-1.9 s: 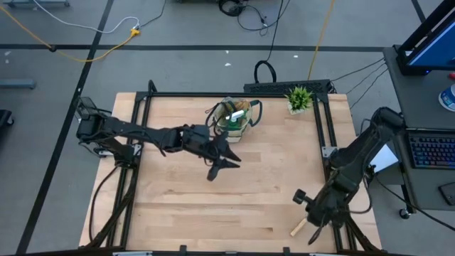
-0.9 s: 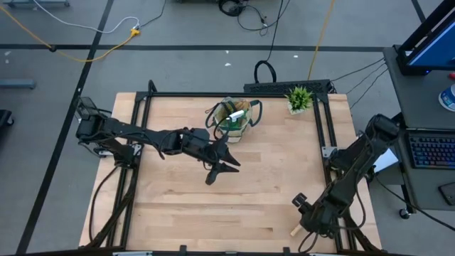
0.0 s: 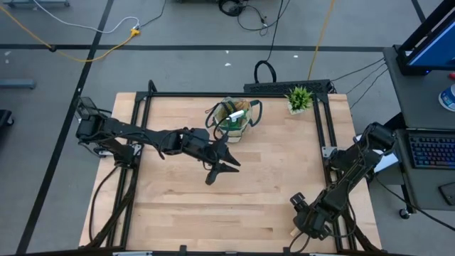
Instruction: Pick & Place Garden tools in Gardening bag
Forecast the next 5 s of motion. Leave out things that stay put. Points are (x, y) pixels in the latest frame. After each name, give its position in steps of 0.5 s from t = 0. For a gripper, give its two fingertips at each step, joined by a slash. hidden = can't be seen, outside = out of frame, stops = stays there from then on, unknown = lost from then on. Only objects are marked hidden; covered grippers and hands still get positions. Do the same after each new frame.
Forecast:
wooden-handled hand rake: (304, 220) (304, 220) (302, 217) (302, 217) hidden hidden (285, 205) (278, 170) (272, 135) (260, 134) (251, 133)
robot's left gripper: (240, 166)/(239, 171) (239, 173)/(237, 178) (237, 180)/(235, 186) (236, 184)/(234, 190) (236, 185)/(234, 190) (236, 185)/(233, 190) (236, 184)/(233, 190) (237, 184)/(235, 190) (242, 176)/(240, 182) (244, 146)/(245, 152) (242, 130)/(244, 135)
robot's right gripper: (305, 226)/(298, 216) (306, 225)/(301, 215) (302, 219)/(300, 216) (301, 217)/(300, 214) (296, 221)/(295, 218) (290, 217)/(289, 214) (279, 210)/(278, 207) (271, 174)/(270, 171) (269, 135)/(269, 132) (261, 123)/(261, 120) (247, 133)/(247, 130)

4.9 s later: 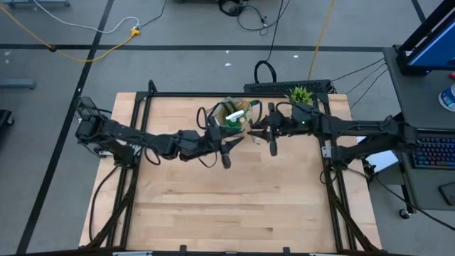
wooden-handled hand rake: (252, 133) (247, 134) (247, 134) (244, 136) (243, 137) (242, 136) (240, 136) (237, 135) (235, 135) (227, 132) (225, 131)
robot's left gripper: (242, 132)/(244, 137) (242, 125)/(245, 132) (242, 119)/(246, 129) (242, 119)/(246, 127) (244, 123)/(245, 126) (243, 122)/(247, 132) (244, 125)/(245, 128) (243, 126)/(245, 128) (239, 126)/(241, 129) (228, 121)/(229, 123) (227, 119)/(228, 122)
robot's right gripper: (248, 131)/(248, 128) (245, 134)/(245, 131) (245, 134)/(245, 131) (244, 136)/(244, 133) (241, 138)/(241, 135) (240, 136)/(240, 133) (240, 136)/(240, 133) (241, 139)/(241, 131) (257, 144)/(257, 134) (275, 142)/(275, 134) (287, 134)/(287, 133)

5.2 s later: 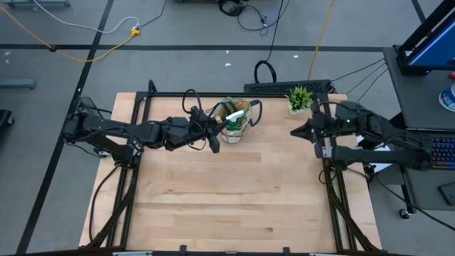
wooden-handled hand rake: (225, 130) (225, 130) (225, 128) (225, 122) (222, 112) (218, 102) (214, 92) (215, 89) (224, 97) (225, 105) (224, 111)
robot's left gripper: (227, 119)/(228, 121) (227, 119)/(229, 121) (227, 118)/(229, 120) (226, 110)/(228, 112) (222, 99)/(224, 101) (216, 89)/(218, 92) (207, 80)/(209, 82) (217, 62)/(219, 66) (236, 76)/(237, 79) (234, 90)/(235, 92) (233, 99)/(234, 102)
robot's right gripper: (291, 134)/(291, 133) (294, 137)/(294, 137) (297, 141)/(297, 140) (301, 136)/(301, 135) (293, 138)/(293, 137) stops

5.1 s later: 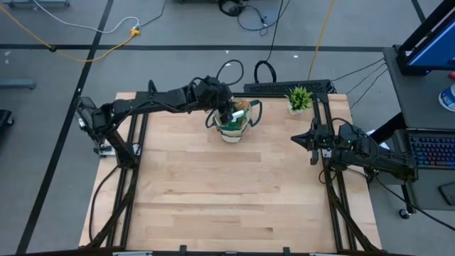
robot's left gripper: (233, 100)/(235, 102) (231, 103)/(232, 106) (230, 106)/(231, 109) (228, 107)/(230, 110) (228, 101)/(232, 108) (218, 89)/(223, 98) (206, 92)/(210, 100) (204, 99)/(207, 108) (206, 107)/(208, 116) (210, 116)/(212, 125) (198, 115)/(199, 125)

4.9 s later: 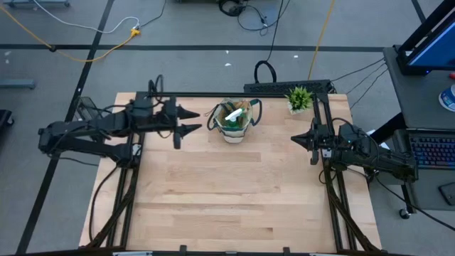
robot's left gripper: (202, 115)/(203, 125) (190, 119)/(191, 129) (187, 124)/(187, 134) (186, 128)/(186, 137) (176, 132)/(176, 141) (174, 134)/(174, 143) (176, 135)/(176, 145) (171, 136)/(170, 146) (176, 139)/(176, 148) stops
robot's right gripper: (291, 139)/(291, 138) (291, 139)/(291, 138) (291, 139)/(291, 138) (291, 139)/(291, 139) (291, 139)/(291, 139) (291, 139)/(291, 139) (286, 142)/(286, 141) (286, 147)/(286, 147) stops

